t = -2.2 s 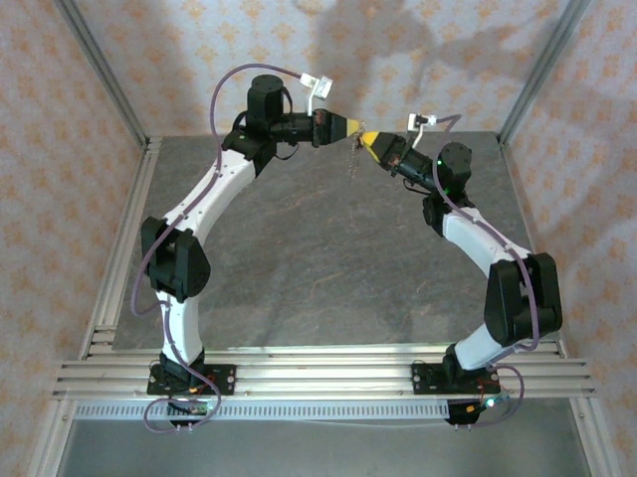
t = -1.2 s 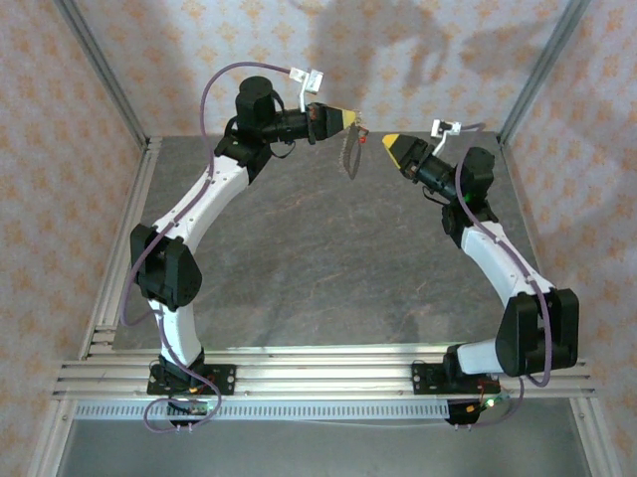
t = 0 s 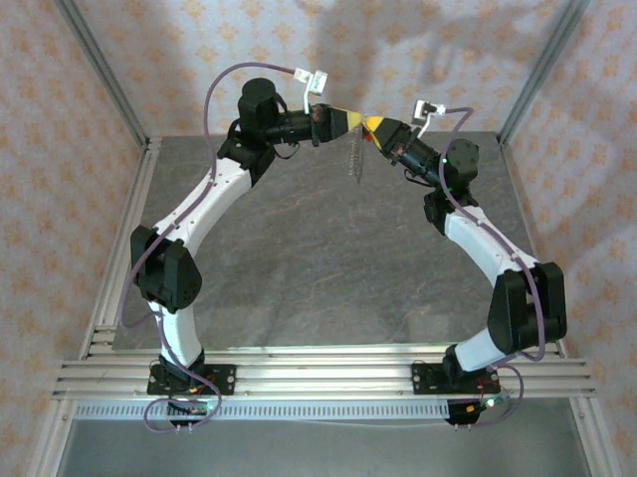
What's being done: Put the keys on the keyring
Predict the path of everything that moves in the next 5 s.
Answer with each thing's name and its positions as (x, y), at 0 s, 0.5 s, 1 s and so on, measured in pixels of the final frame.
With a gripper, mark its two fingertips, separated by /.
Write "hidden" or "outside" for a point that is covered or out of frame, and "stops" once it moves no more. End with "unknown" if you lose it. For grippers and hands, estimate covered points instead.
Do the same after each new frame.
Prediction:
metal keyring holder with rings: (357, 153) (358, 151) (358, 150) (358, 148) (358, 147) (359, 149) (360, 149) (360, 151) (349, 146) (344, 140) (346, 139)
red key: (367, 135) (367, 132) (367, 129) (367, 126) (366, 133) (366, 133) (366, 132) (369, 133) (357, 143) (350, 141) (352, 134)
robot's right gripper: (367, 121)/(367, 121) (362, 140)/(362, 140) (372, 143)/(375, 146) (374, 151)/(381, 154) (374, 133)/(383, 135) (374, 121)/(381, 123) (372, 119)/(377, 120) (375, 125)/(375, 125) (364, 134)/(364, 134) (356, 132)/(356, 132) (356, 136)/(356, 136)

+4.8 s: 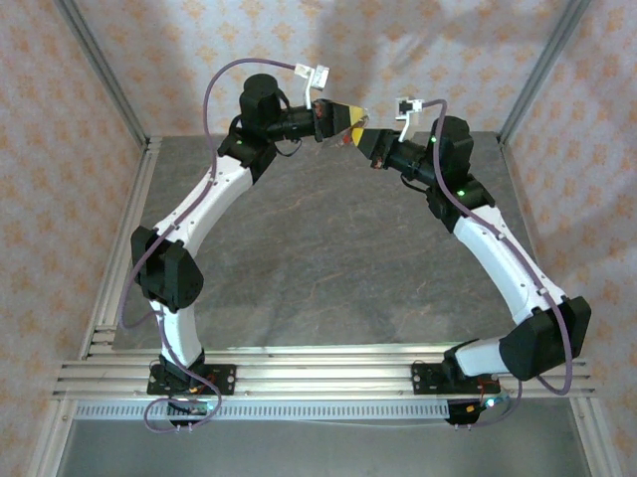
metal keyring holder with rings: (342, 136) (351, 142) (355, 144) (358, 145) (360, 146) (361, 147) (359, 146) (361, 146) (370, 157) (368, 161) (365, 161)
red key: (347, 137) (359, 130) (364, 134) (367, 135) (369, 135) (370, 135) (371, 134) (373, 135) (379, 144) (377, 146) (374, 146)
robot's left gripper: (361, 111)/(361, 111) (366, 114)/(366, 114) (366, 109)/(366, 109) (365, 113)/(365, 113) (364, 112)/(364, 112) (365, 110)/(365, 110) (366, 110)/(366, 110) (365, 110)/(365, 110) (356, 101)/(362, 104) (356, 96)/(359, 102) (357, 122)/(359, 126)
robot's right gripper: (354, 133)/(354, 133) (357, 139)/(357, 139) (387, 153)/(396, 153) (392, 125)/(398, 128) (388, 107)/(389, 111) (374, 109)/(374, 109) (370, 110)/(370, 110) (370, 111)/(370, 111) (375, 121)/(375, 121) (376, 122)/(376, 122) (373, 126)/(373, 126)

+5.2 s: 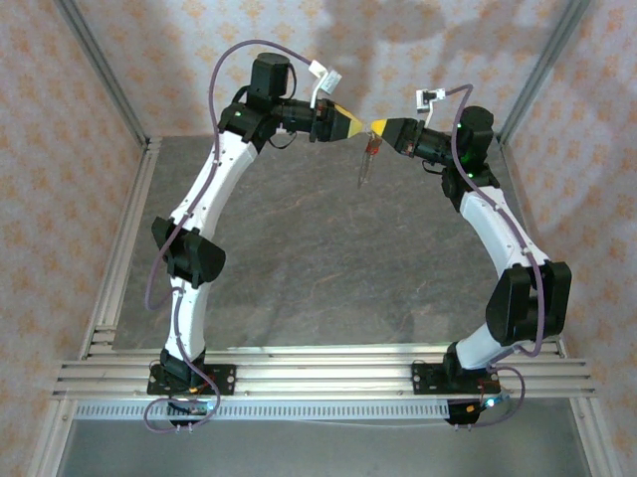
red key: (373, 147) (374, 147) (378, 146) (382, 145) (383, 143) (383, 142) (382, 141) (383, 140) (375, 138) (376, 134) (380, 130)
robot's left gripper: (358, 122)/(360, 126) (367, 129)/(368, 132) (370, 130)/(370, 130) (374, 129)/(374, 129) (374, 126)/(374, 126) (374, 125)/(374, 125) (376, 126)/(376, 126) (376, 125)/(376, 125) (369, 121)/(369, 121) (373, 123)/(373, 123) (372, 112)/(372, 112)
robot's right gripper: (373, 126)/(373, 126) (373, 126)/(373, 126) (374, 125)/(374, 125) (399, 125)/(401, 128) (389, 130)/(393, 134) (382, 133)/(387, 136) (386, 128)/(389, 129) (385, 129)/(385, 129) (365, 129)/(365, 129) (381, 134)/(386, 136) (392, 120)/(396, 122)

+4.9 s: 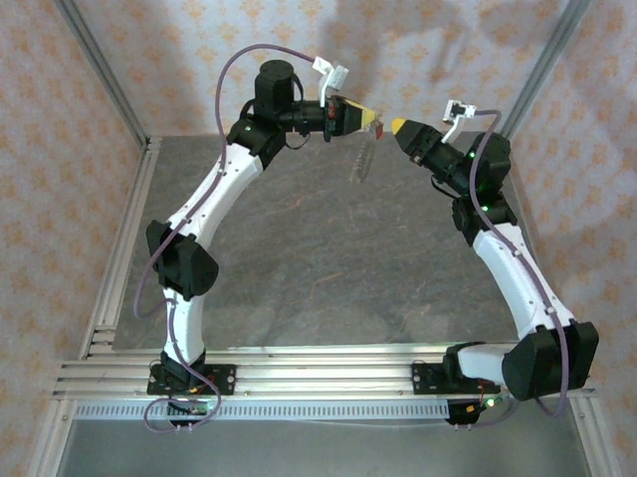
metal keyring holder with rings: (365, 153) (371, 148) (342, 138) (354, 135) (366, 132) (374, 129) stops
red key: (379, 130) (381, 128) (359, 130) (369, 123) (378, 115) (385, 110) stops
robot's left gripper: (372, 114)/(372, 114) (372, 109)/(372, 109) (369, 105)/(369, 105) (370, 102)/(370, 102) (371, 100)/(371, 100) (374, 97)/(374, 97) (378, 91)/(378, 91) (377, 88)/(377, 88) (378, 88)/(378, 88) (379, 89)/(379, 89) (382, 92)/(382, 92)
robot's right gripper: (394, 122)/(398, 124) (387, 110)/(389, 113) (372, 114)/(372, 114) (364, 124)/(364, 125) (408, 121)/(411, 124) (403, 91)/(402, 94) (389, 88)/(388, 91) (390, 90)/(388, 93) (392, 89)/(391, 91) (392, 87)/(391, 89) (390, 83)/(390, 84)

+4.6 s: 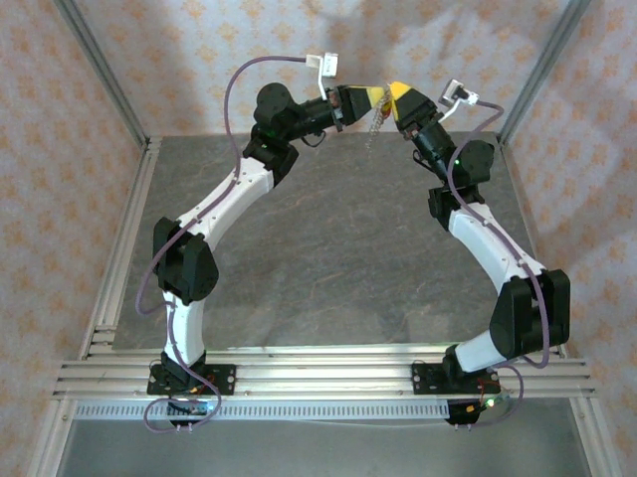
metal keyring holder with rings: (377, 122) (376, 127) (375, 131) (374, 136) (377, 141) (380, 145) (374, 155) stops
red key: (386, 110) (386, 114) (386, 117) (385, 120) (385, 127) (384, 133) (383, 144) stops
robot's left gripper: (380, 90)/(380, 90) (382, 92)/(382, 92) (382, 93)/(382, 93) (381, 95)/(384, 97) (367, 87)/(372, 90) (366, 90)/(370, 97) (366, 112)/(369, 117) (372, 119)/(376, 124) (376, 121)/(378, 124) (377, 120)/(377, 120) (379, 118)/(381, 120)
robot's right gripper: (393, 85)/(391, 87) (391, 84)/(391, 84) (390, 86)/(390, 86) (389, 91)/(389, 91) (386, 101)/(386, 101) (383, 104)/(383, 104) (381, 116)/(381, 116) stops

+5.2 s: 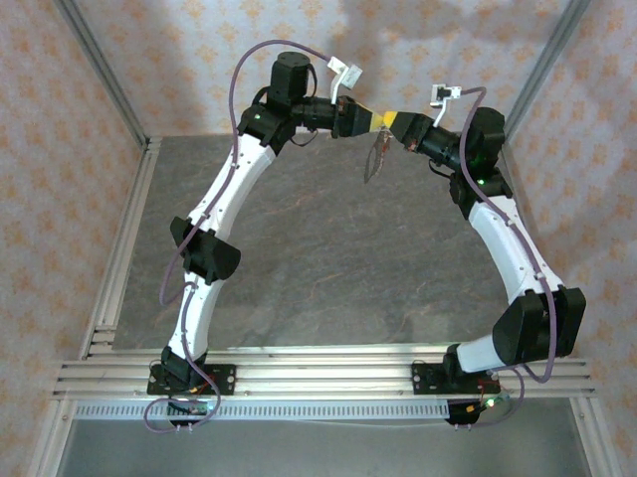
metal keyring holder with rings: (376, 156) (378, 155) (384, 159) (381, 153) (378, 142) (376, 141) stops
red key: (385, 144) (387, 144) (391, 147) (386, 135) (384, 128) (384, 127) (382, 128) (385, 126) (376, 134) (380, 129) (383, 130)
robot's left gripper: (379, 118)/(381, 120) (382, 119)/(382, 119) (391, 131)/(391, 131) (380, 113)/(380, 113) (377, 104)/(377, 104) stops
robot's right gripper: (384, 117)/(384, 117) (386, 116)/(386, 116) (406, 111)/(412, 114) (411, 129)/(417, 133) (401, 123)/(406, 126) (389, 113)/(394, 116) (391, 115)/(391, 115) (384, 117)/(384, 117) (374, 117)/(374, 117) (375, 121)/(383, 122) (406, 102)/(412, 105)

